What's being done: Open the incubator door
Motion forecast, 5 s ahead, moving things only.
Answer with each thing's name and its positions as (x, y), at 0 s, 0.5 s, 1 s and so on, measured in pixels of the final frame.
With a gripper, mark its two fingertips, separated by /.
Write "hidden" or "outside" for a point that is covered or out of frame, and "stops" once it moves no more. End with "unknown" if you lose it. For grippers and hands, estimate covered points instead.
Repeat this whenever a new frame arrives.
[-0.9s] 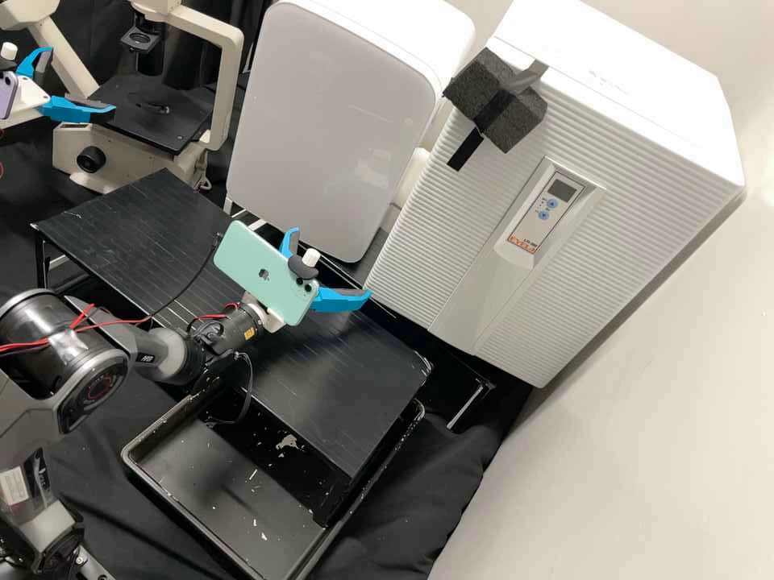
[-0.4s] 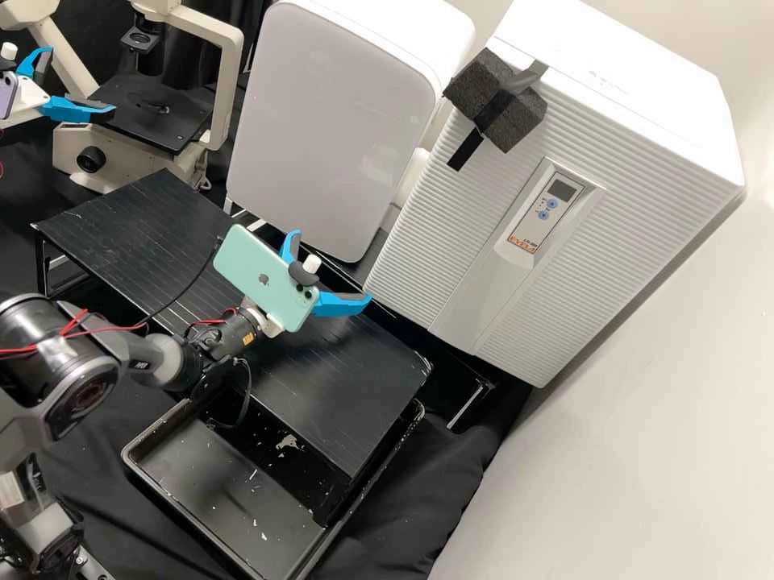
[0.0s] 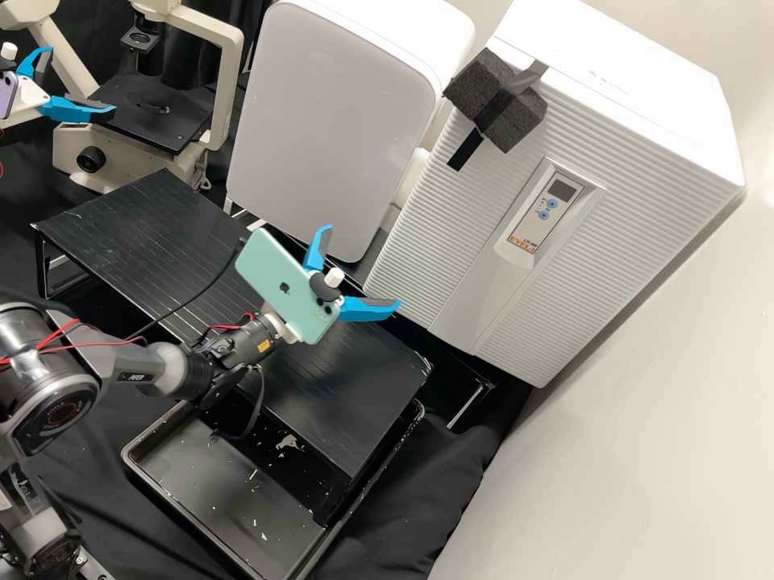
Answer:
robot's right gripper: (392, 300)/(327, 230) (446, 270)/(379, 192) (469, 252)/(403, 168) (460, 221)/(426, 180) (460, 229)/(427, 189) (460, 229)/(428, 190) (455, 226)/(424, 187) (447, 256)/(387, 172) (439, 234)/(373, 157) (455, 226)/(391, 148) (450, 215)/(420, 175)

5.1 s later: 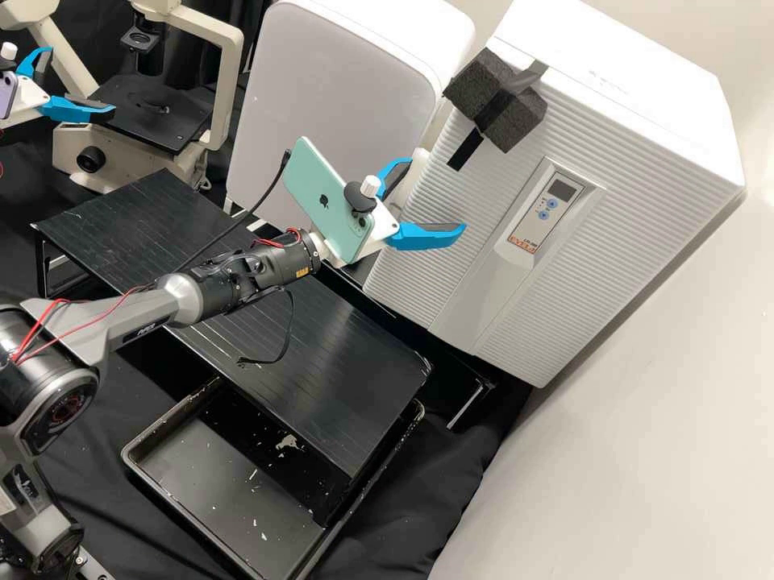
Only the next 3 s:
white ribbed incubator door: (539, 225) (539, 225) (539, 225) (539, 225) (537, 230) (545, 260) (553, 291)
robot's right gripper: (450, 215)/(420, 175) (451, 220)/(422, 179) (452, 217)/(422, 178) (445, 221)/(418, 183) (436, 229)/(413, 190) (416, 284)/(401, 236) (386, 330)/(374, 279)

